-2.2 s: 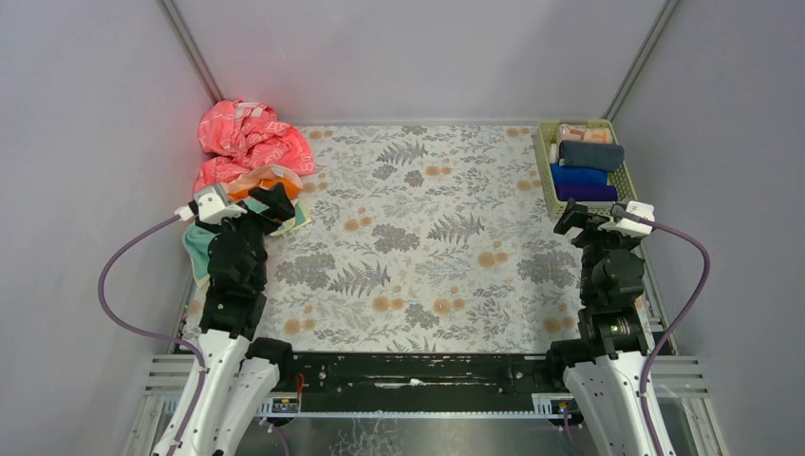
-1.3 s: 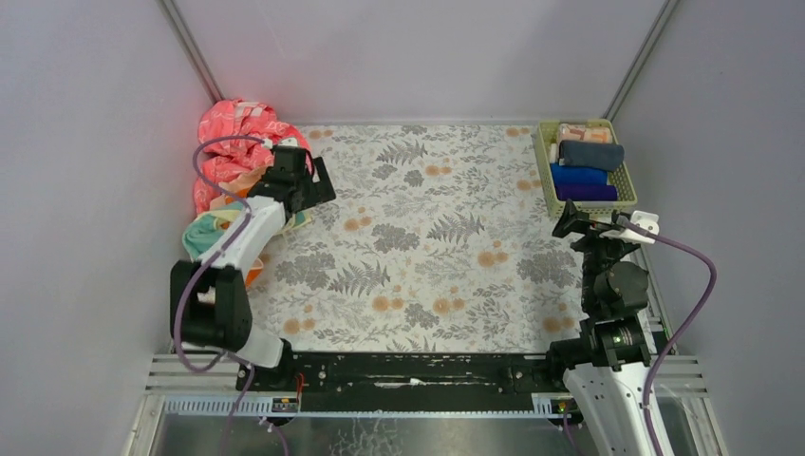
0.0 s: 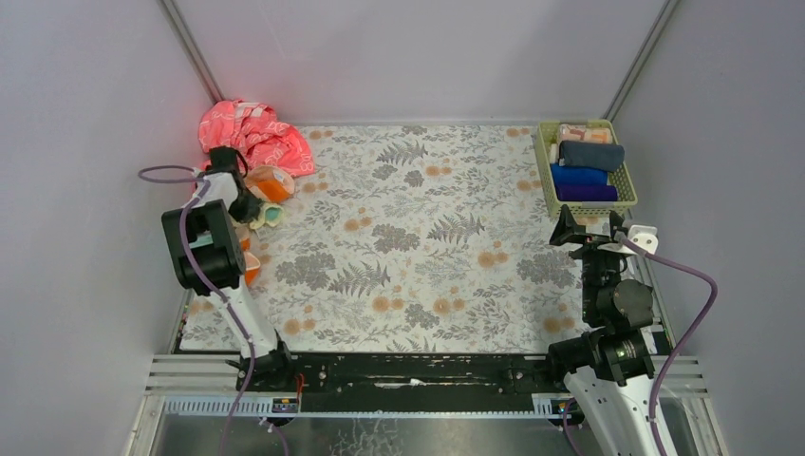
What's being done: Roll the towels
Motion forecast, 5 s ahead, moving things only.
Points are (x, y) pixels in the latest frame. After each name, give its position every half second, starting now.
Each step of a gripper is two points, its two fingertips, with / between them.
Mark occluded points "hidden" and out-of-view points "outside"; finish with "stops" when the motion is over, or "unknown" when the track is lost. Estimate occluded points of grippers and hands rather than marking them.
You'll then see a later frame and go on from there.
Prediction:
teal and yellow towel: (241, 223) (269, 162) (393, 205) (444, 222) (439, 220) (423, 225) (407, 231) (407, 231) (413, 231) (423, 230) (422, 228)
robot's left gripper: (250, 219)/(251, 218) (289, 112)/(291, 111) (409, 200)/(440, 197) (366, 226)/(387, 216) (381, 230)/(383, 230) (319, 238)/(338, 232) (331, 242)/(352, 235) (337, 260)/(353, 255) (336, 260)/(350, 255) (335, 260)/(350, 255) (319, 256)/(341, 247)
robot's right gripper: (565, 204)/(609, 209) (563, 204)/(608, 209) (550, 204)/(594, 206) (512, 208)/(549, 206) (497, 217)/(531, 213) (478, 234)/(503, 232) (473, 254)/(486, 254) (468, 265)/(482, 266) (478, 260)/(478, 260) (488, 174)/(503, 176) (503, 229)/(519, 230)

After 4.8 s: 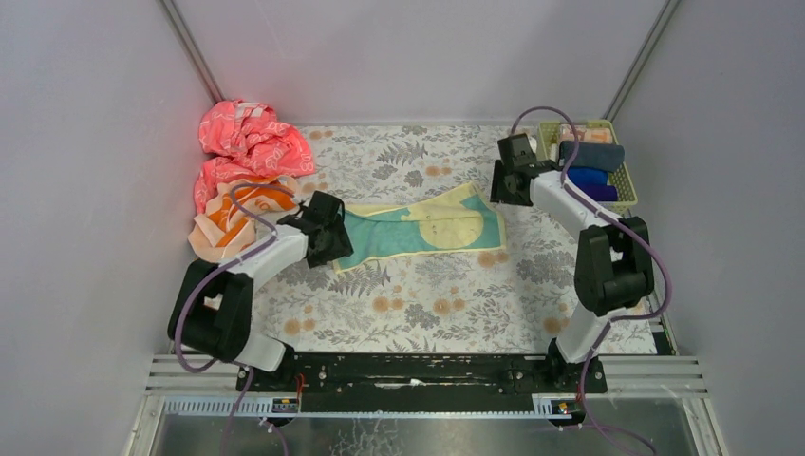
teal and yellow towel: (423, 228) (421, 228) (420, 228) (420, 225) (421, 218) (424, 196) (427, 232) (427, 244) (429, 236) (429, 240) (429, 247)
robot's left gripper: (324, 261)/(345, 253) (320, 270)/(341, 261) (322, 273)/(342, 264) (334, 268)/(339, 266) (333, 252)/(334, 251) (312, 172)/(313, 171) (308, 207)/(309, 206) (330, 220)/(331, 219) (332, 207)/(333, 206) (331, 229)/(332, 228) (332, 263)/(333, 262)
robot's right gripper: (498, 199)/(517, 201) (499, 239)/(512, 241) (499, 241)/(503, 242) (500, 241)/(501, 241) (506, 235)/(507, 235) (534, 165)/(536, 165) (544, 198)/(545, 198) (512, 205)/(513, 205) (507, 190)/(508, 190) (512, 215)/(513, 215) (519, 243)/(520, 243)

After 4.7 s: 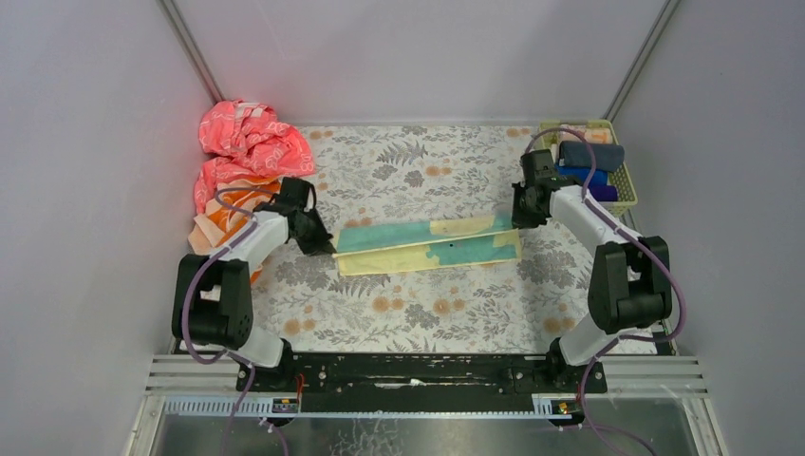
teal and yellow towel: (429, 244) (429, 249) (431, 250) (431, 251) (431, 248) (430, 243) (430, 243) (430, 243) (449, 241) (445, 240) (426, 240)
robot's left gripper: (331, 250)/(332, 249) (336, 275)/(337, 274) (332, 278)/(339, 273) (335, 231)/(343, 226) (349, 237)/(351, 235) (341, 227)/(349, 222) (319, 225)/(334, 220) (316, 227)/(331, 223) (317, 231)/(332, 227) (322, 233)/(337, 228) (324, 237)/(341, 231)
robot's right gripper: (517, 226)/(517, 226) (520, 252)/(521, 253) (519, 256)/(525, 257) (508, 217)/(523, 220) (502, 221)/(511, 223) (503, 214)/(516, 217) (516, 231)/(530, 233) (515, 240)/(527, 242) (533, 240)/(533, 240) (503, 217)/(503, 217) (423, 226)/(423, 226)

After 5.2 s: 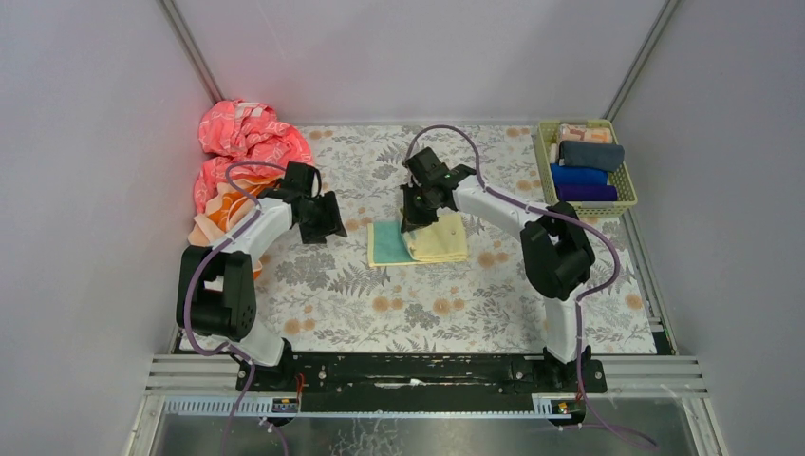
teal and yellow towel: (419, 241) (416, 241) (413, 242) (411, 242) (408, 242) (400, 243) (397, 244) (395, 244) (394, 241) stops
robot's left gripper: (325, 240)/(344, 233) (347, 244)/(362, 238) (357, 253)/(367, 248) (359, 240)/(371, 235) (368, 250)/(376, 246) (364, 231)/(374, 226) (356, 214)/(371, 210) (379, 219)/(387, 217) (391, 209)/(405, 209) (387, 204)/(409, 207) (348, 223)/(373, 217)
robot's right gripper: (403, 230)/(403, 230) (387, 234)/(387, 234) (374, 238)/(380, 239) (405, 229)/(417, 231) (434, 241)/(444, 245) (425, 268)/(433, 271) (418, 243)/(429, 243) (427, 251)/(435, 252) (408, 281)/(414, 281) (416, 268)/(427, 266) (422, 268)/(428, 267)

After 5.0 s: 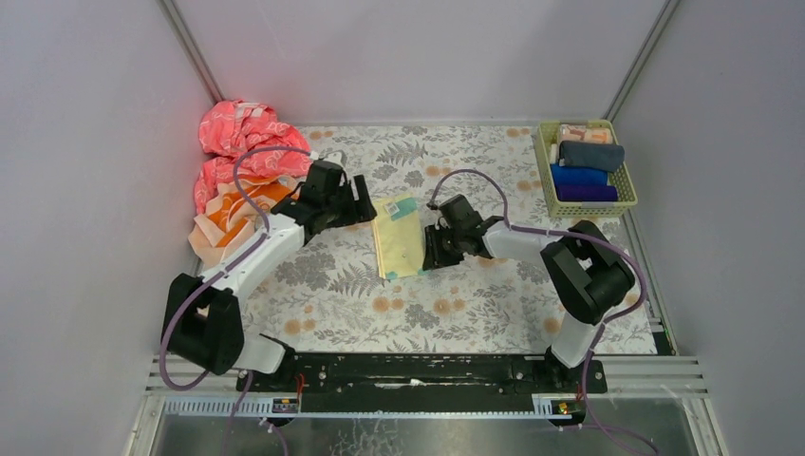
robot's left gripper: (349, 217)/(375, 212) (335, 266)/(359, 254) (341, 275)/(361, 261) (347, 273)/(361, 263) (356, 266)/(363, 260) (339, 272)/(355, 259) (341, 275)/(358, 260) (353, 270)/(364, 259) (351, 261)/(355, 258) (335, 267)/(348, 255) (347, 285)/(362, 271)
robot's right gripper: (423, 267)/(430, 266) (386, 283)/(395, 280) (388, 274)/(397, 262) (381, 286)/(387, 273) (383, 287)/(387, 277) (383, 281)/(383, 281) (386, 279)/(386, 279) stops

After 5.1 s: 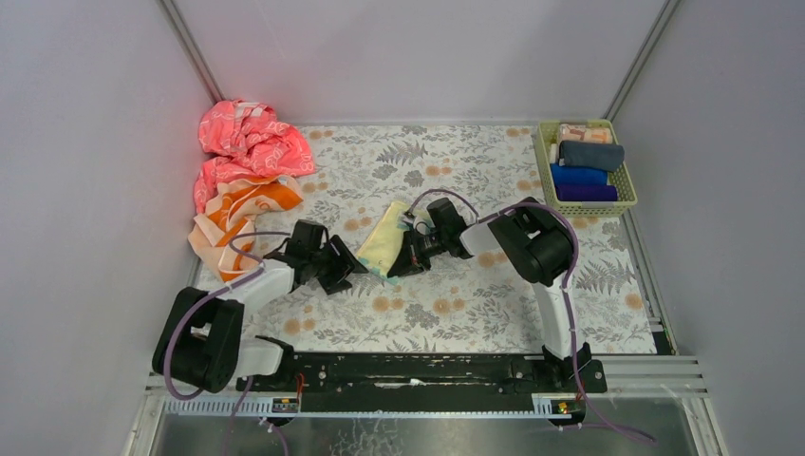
robot's left gripper: (352, 283)/(366, 269) (361, 269)/(368, 261) (365, 261)/(372, 254) (367, 259)/(374, 252) (368, 258)/(375, 251) (368, 256)/(375, 250) (365, 257)/(375, 248) (346, 271)/(363, 256) (353, 261)/(369, 246) (365, 257)/(369, 254) (365, 256)/(368, 254)
robot's right gripper: (389, 276)/(389, 276) (390, 276)/(390, 276) (397, 264)/(403, 264) (381, 279)/(388, 270) (389, 273)/(395, 263) (395, 271)/(402, 261) (394, 267)/(394, 267) (387, 275)/(387, 275) (386, 275)/(386, 275) (389, 272)/(390, 272) (374, 270)/(385, 256)

